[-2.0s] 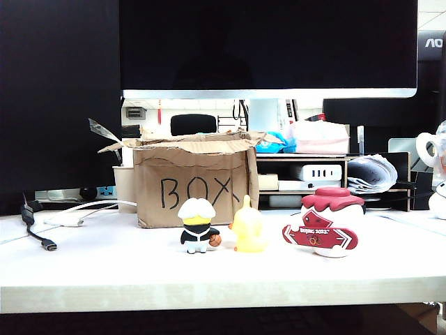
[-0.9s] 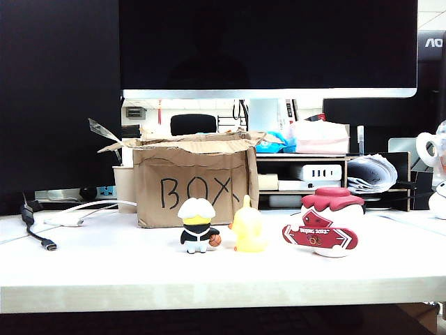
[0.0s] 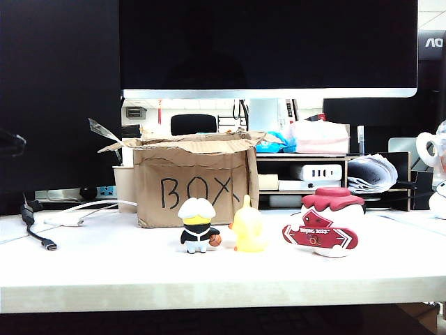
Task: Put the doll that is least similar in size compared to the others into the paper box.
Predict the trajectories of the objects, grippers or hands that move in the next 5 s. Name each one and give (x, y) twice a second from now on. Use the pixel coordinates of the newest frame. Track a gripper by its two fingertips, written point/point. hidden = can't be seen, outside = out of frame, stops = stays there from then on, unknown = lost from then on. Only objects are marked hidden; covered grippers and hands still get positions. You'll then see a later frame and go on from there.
red and white snowboard doll: (328, 223) (328, 223) (328, 223) (328, 223) (328, 223) (328, 223) (328, 223) (329, 223) (328, 222) (332, 196) (303, 74)
robot's left gripper: (27, 150)/(27, 150) (30, 190)/(30, 190) (30, 189)/(30, 189) (30, 189)/(30, 189) (30, 182)/(30, 182) stops
robot's right gripper: outside outside outside outside (352, 156)/(355, 156) (299, 188)/(350, 190) (295, 191)/(346, 188) (301, 224)/(354, 218) (311, 223)/(350, 218) (315, 211)/(355, 206) (287, 70)/(324, 75)

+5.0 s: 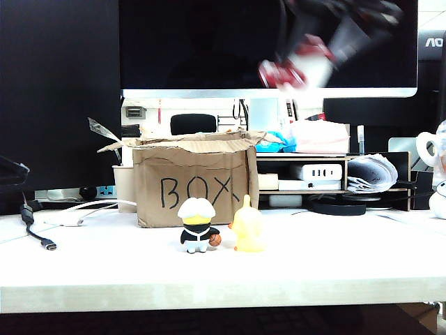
red and white snowboard doll: (302, 68) (244, 80) (208, 92) hidden hidden hidden hidden hidden hidden hidden hidden
robot's left gripper: (30, 179)/(30, 179) (30, 179)/(30, 179) (30, 179)/(30, 179) (30, 178)/(30, 178) (30, 178)/(30, 178) (30, 179)/(30, 179) (30, 178)/(30, 178) (23, 178)/(23, 178) outside outside outside
robot's right gripper: (285, 66)/(322, 72) (229, 76)/(261, 83) (197, 89)/(227, 97) (190, 91)/(232, 103) (214, 87)/(218, 88) (268, 48)/(268, 48) (333, 41)/(333, 41) (395, 45)/(395, 45) (406, 17)/(407, 17) stops

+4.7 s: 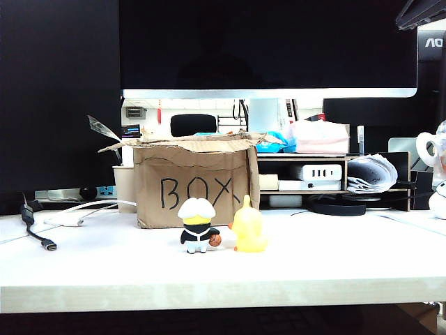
robot's right gripper: (406, 20)/(406, 20) (406, 20)/(406, 20) (404, 16)/(404, 16) (410, 18)/(410, 18) (422, 20)/(422, 20) (435, 9)/(436, 9) outside outside outside outside outside

